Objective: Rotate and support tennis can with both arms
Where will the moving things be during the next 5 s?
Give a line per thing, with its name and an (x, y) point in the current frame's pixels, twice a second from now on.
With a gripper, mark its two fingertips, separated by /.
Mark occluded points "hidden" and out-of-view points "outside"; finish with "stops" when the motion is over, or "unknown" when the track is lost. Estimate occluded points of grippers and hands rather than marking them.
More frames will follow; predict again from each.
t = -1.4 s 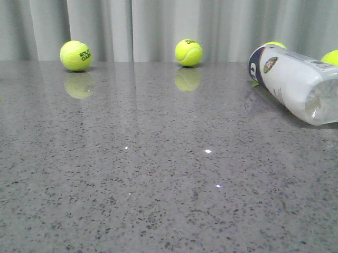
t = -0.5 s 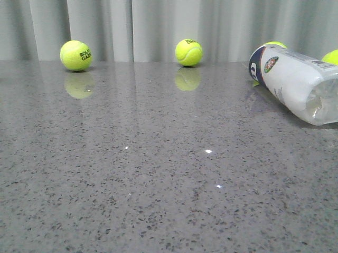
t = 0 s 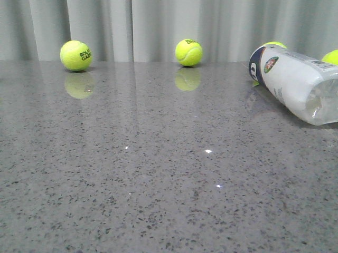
white Wilson tennis can: (296, 82) (296, 82) (296, 82) (294, 82) (279, 55) (210, 44) (191, 69) (191, 69) (185, 81) stops
robot's right gripper: outside outside outside (297, 96)/outside (290, 83)/(322, 92) (228, 70)/(229, 58) (219, 103)/(216, 88) (219, 105)/(216, 88) (219, 104)/(215, 86) (219, 55)/(219, 42) outside

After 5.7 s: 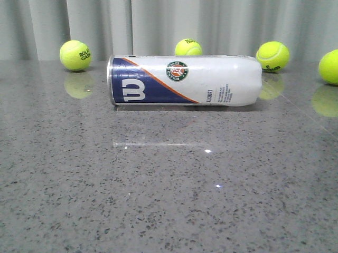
white Wilson tennis can: (185, 81) (185, 81) (185, 81) (185, 81) (187, 74) (193, 58) (198, 41) (157, 7) (118, 20) (114, 33) (115, 34)
robot's left gripper: outside outside outside (16, 33)/(49, 13) (135, 66)/(158, 39) (177, 57)/(181, 50) (185, 9)/(186, 7) outside outside outside outside

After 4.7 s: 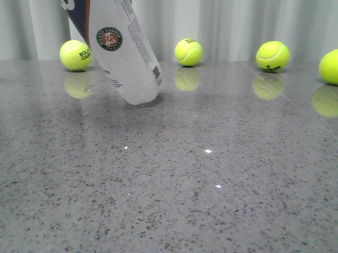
white Wilson tennis can: (112, 37) (117, 31) (125, 33) (116, 35) (122, 35) (118, 34) stops

